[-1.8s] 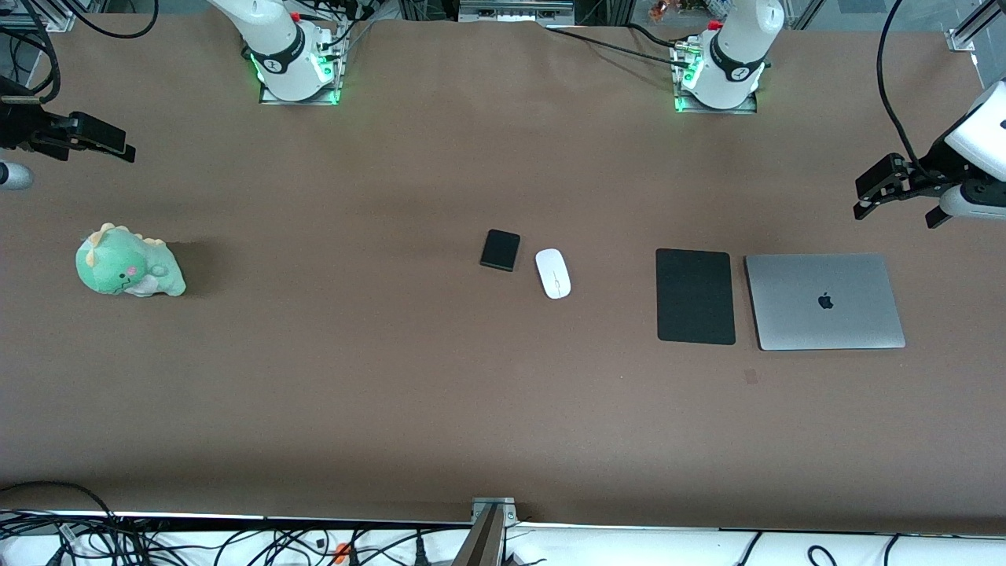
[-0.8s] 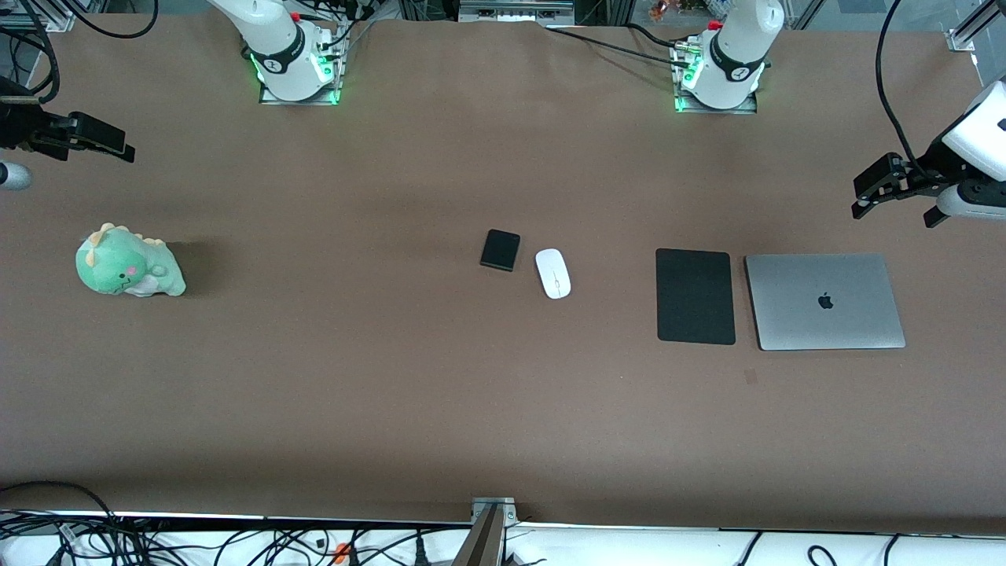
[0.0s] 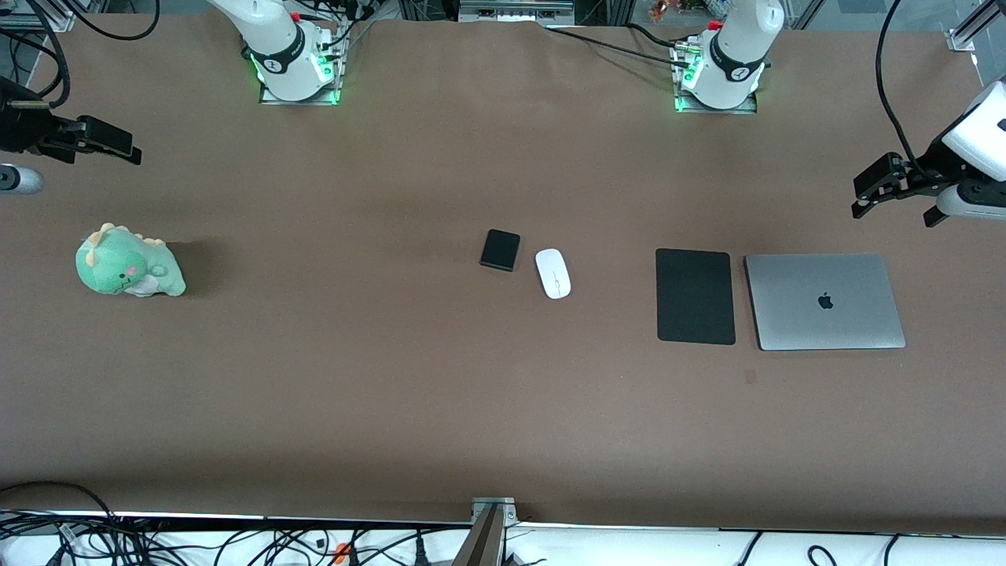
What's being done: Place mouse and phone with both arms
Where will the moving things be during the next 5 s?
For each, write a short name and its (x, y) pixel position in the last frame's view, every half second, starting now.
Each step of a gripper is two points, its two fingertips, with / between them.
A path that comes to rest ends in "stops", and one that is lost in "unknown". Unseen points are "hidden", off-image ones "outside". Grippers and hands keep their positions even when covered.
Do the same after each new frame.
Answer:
white computer mouse: (553, 274) (553, 274) (553, 274) (553, 274) (553, 274) (553, 274) (553, 274) (553, 274) (595, 277) (642, 281) (730, 297)
robot's left gripper: (856, 213)/(922, 221) (851, 208)/(915, 215) (770, 220)/(824, 232) (714, 253)/(765, 261) (659, 277)/(707, 280) (577, 283)/(620, 284) (538, 281)/(578, 279) (536, 278)/(574, 275) (549, 281)/(574, 279) (627, 291)/(654, 287) (718, 307)/(745, 311)
robot's right gripper: (76, 157)/(136, 159) (112, 175)/(171, 174) (146, 202)/(200, 203) (197, 235)/(248, 240) (251, 255)/(297, 269) (266, 259)/(311, 275) (274, 260)/(319, 275) (296, 258)/(341, 272) (337, 257)/(381, 274) (381, 254)/(423, 271) (448, 243)/(490, 256)

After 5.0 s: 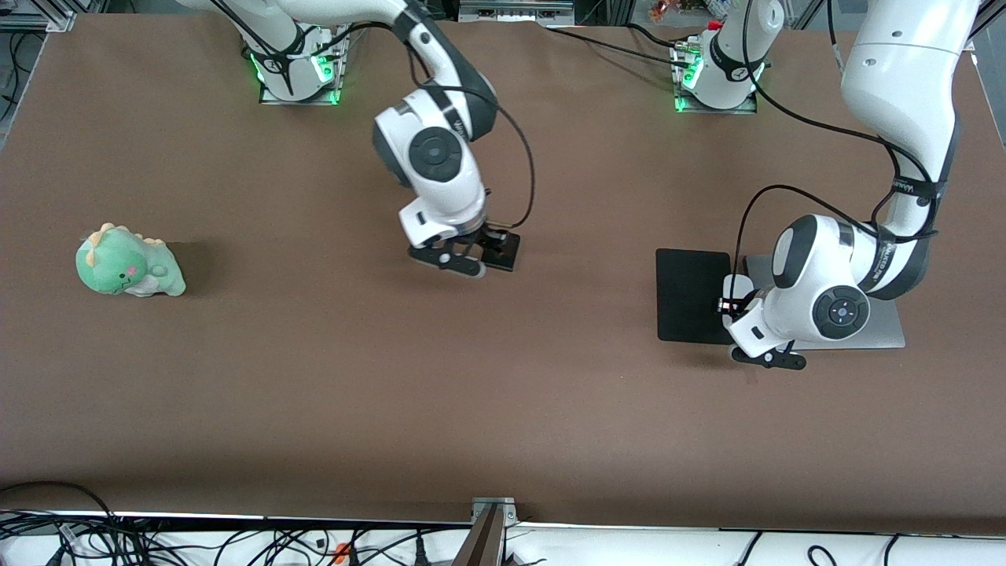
white computer mouse: (737, 299) (720, 297) (709, 300) stops
small black phone: (500, 250) (500, 250) (500, 250) (500, 250) (500, 250) (470, 266) (392, 291) (300, 300) (229, 292) (216, 291) (227, 288)
robot's left gripper: (719, 307)/(746, 311) (701, 302)/(726, 307) (692, 302)/(729, 309) (721, 304)/(768, 312) (774, 305)/(833, 312) (812, 270)/(878, 276) (835, 236)/(899, 239) (838, 218)/(903, 226) stops
robot's right gripper: (454, 241)/(497, 254) (478, 244)/(518, 251) (479, 251)/(518, 256) (480, 254)/(518, 259) (484, 257)/(517, 261) (456, 269)/(490, 271) (366, 303)/(403, 299) (279, 310)/(316, 310) (207, 301)/(244, 300) (199, 296)/(231, 300) (210, 293)/(242, 296)

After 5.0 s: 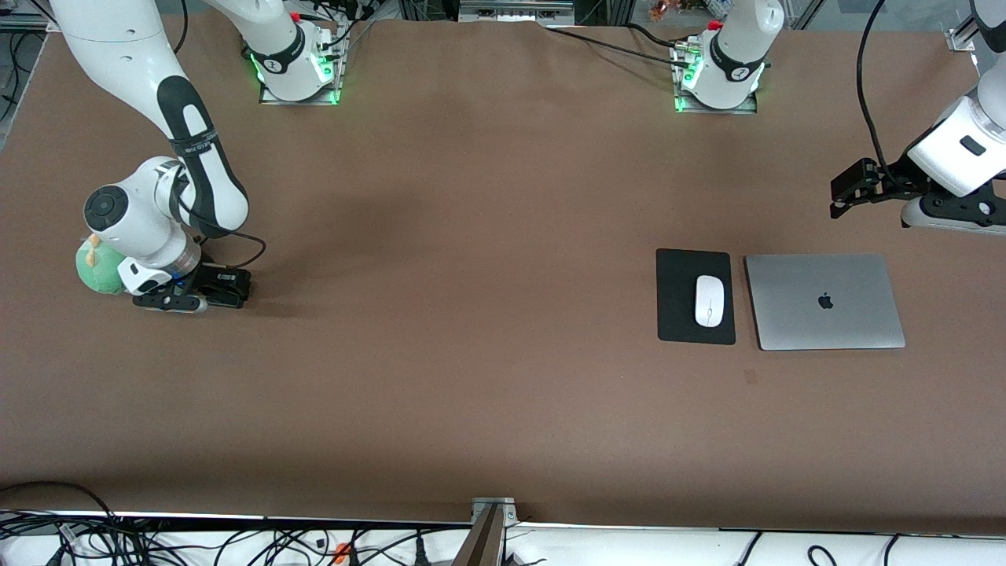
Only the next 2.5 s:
robot's right gripper: (210, 293)/(242, 296) (213, 291)/(246, 292) (214, 296)/(252, 294) (192, 286)/(230, 278) (121, 249)/(168, 239) (65, 177)/(127, 175)

